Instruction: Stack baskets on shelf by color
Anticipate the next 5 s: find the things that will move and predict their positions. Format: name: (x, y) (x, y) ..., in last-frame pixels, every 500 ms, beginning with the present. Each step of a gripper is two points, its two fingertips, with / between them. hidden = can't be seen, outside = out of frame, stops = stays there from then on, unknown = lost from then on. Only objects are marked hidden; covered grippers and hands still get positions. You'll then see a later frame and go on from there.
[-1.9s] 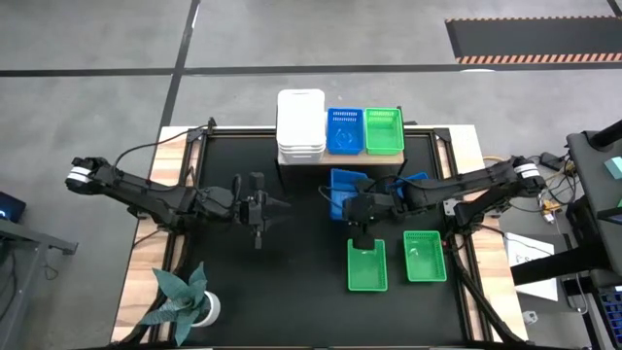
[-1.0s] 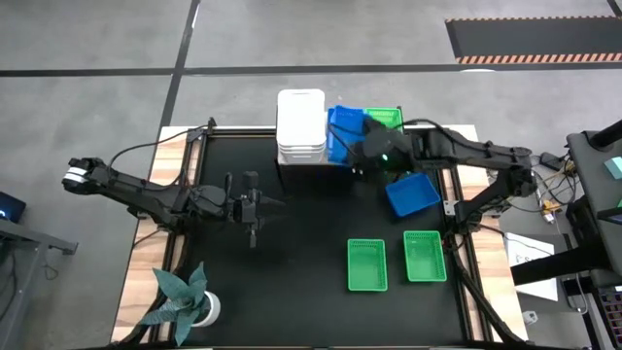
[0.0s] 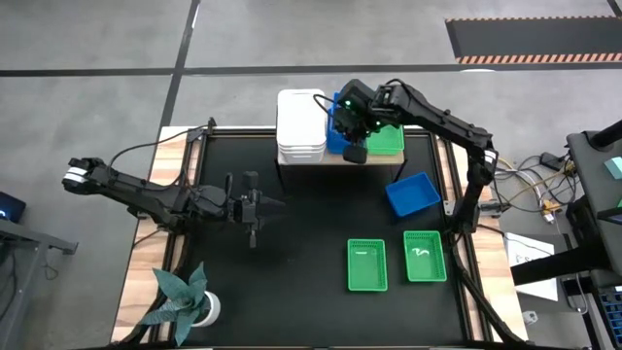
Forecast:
right gripper: (364, 122)/(369, 122) (361, 126)/(366, 127) (359, 129)/(366, 130) (357, 128)/(368, 130) (357, 127)/(368, 129) (352, 161)/(363, 168) (354, 206)/(364, 216) (366, 236)/(376, 246) (379, 261)/(390, 269) (380, 267)/(391, 274) (377, 269)/(390, 274)

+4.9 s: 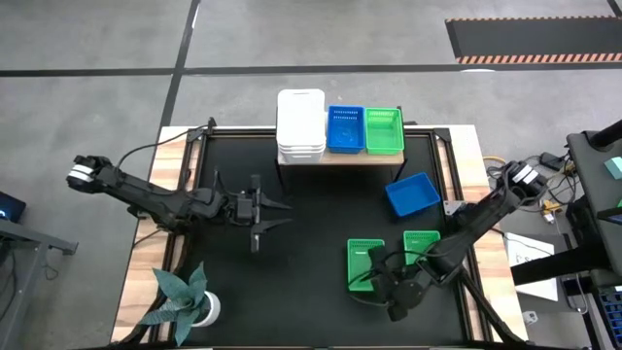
green perforated basket: (366, 264) (366, 264) (366, 264) (365, 261) (359, 246) (353, 230) (360, 179) (375, 139) (382, 125) stops
left gripper: (293, 208)/(293, 220) (293, 208)/(293, 220) (293, 207)/(293, 220) (292, 206)/(293, 218) (287, 198)/(289, 209) (282, 190)/(285, 200) (283, 191)/(285, 202) stops
right gripper: (377, 269)/(390, 274) (379, 269)/(389, 273) (381, 269)/(388, 272) (381, 266)/(386, 268) (376, 249)/(380, 251) (370, 232)/(375, 233) (377, 180)/(382, 181) (391, 142)/(396, 143) (397, 128)/(402, 129) stops

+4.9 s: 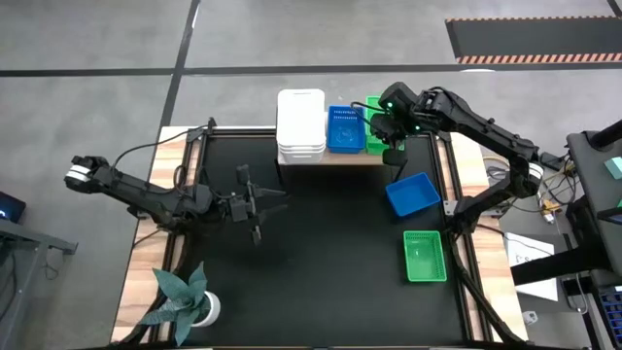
right gripper: (399, 124)/(404, 125) (399, 126)/(404, 127) (399, 128)/(404, 129) (399, 129)/(404, 130) (399, 129)/(404, 130) (399, 129)/(404, 130) (398, 130)/(406, 132) (396, 130)/(407, 133) (392, 143)/(404, 148) (388, 165)/(399, 171) (390, 186)/(400, 194)

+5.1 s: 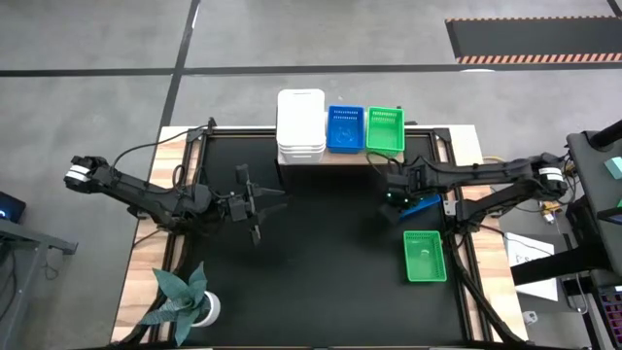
blue solid plastic basket: (412, 194) (412, 194) (412, 194) (398, 200) (383, 206) (362, 211) (341, 193) (345, 137) (348, 129) stops
right gripper: (391, 191)/(401, 198) (391, 194)/(400, 203) (391, 198)/(398, 206) (389, 203)/(395, 209) (388, 208)/(393, 211) (376, 212)/(381, 214) (357, 197)/(362, 199) (361, 146)/(366, 147) (363, 134)/(368, 136) (364, 126)/(369, 127) (364, 127)/(369, 128)

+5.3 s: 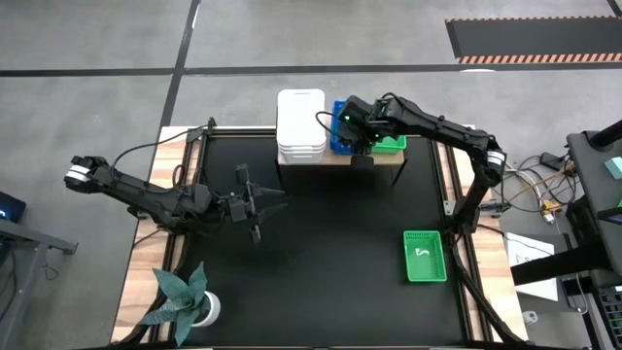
green solid plastic basket: (425, 256) (425, 256) (425, 256) (425, 256) (425, 256) (425, 256) (425, 256) (425, 256) (424, 255) (423, 254) (396, 245)
right gripper: (364, 128)/(369, 129) (362, 124)/(373, 127) (363, 124)/(374, 127) (366, 149)/(377, 153) (369, 173)/(380, 179) (375, 199)/(386, 206) (394, 234)/(405, 240) (412, 268)/(424, 273) (418, 270)/(427, 274) (425, 272)/(430, 275) (403, 257)/(408, 260)

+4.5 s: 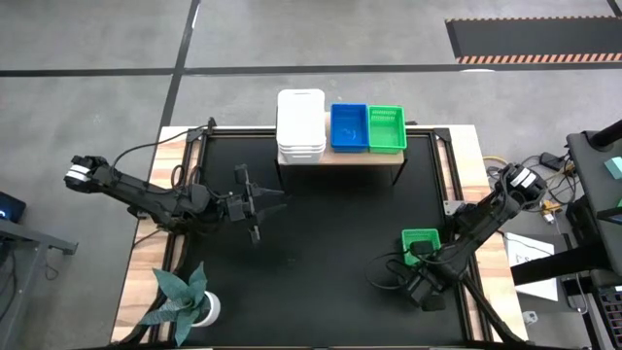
green solid plastic basket: (423, 254) (396, 245) (368, 236) (365, 189) (371, 142) (385, 116) (389, 115) (388, 119) (387, 123) (385, 127) (385, 128)
left gripper: (285, 193)/(287, 205) (285, 193)/(287, 205) (285, 193)/(287, 205) (285, 193)/(287, 205) (285, 193)/(287, 205) (285, 193)/(287, 205) (285, 193)/(287, 205) (284, 193)/(286, 205) (284, 193)/(286, 205) (284, 193)/(286, 206) (275, 205)/(275, 212)
right gripper: (425, 272)/(430, 275) (403, 257)/(408, 260) (381, 241)/(386, 244) (379, 198)/(383, 201) (385, 151)/(390, 154) (398, 123)/(403, 125) (401, 120)/(406, 122) (400, 124)/(405, 126) (398, 127)/(404, 129) (396, 128)/(404, 131) (392, 129)/(404, 133)

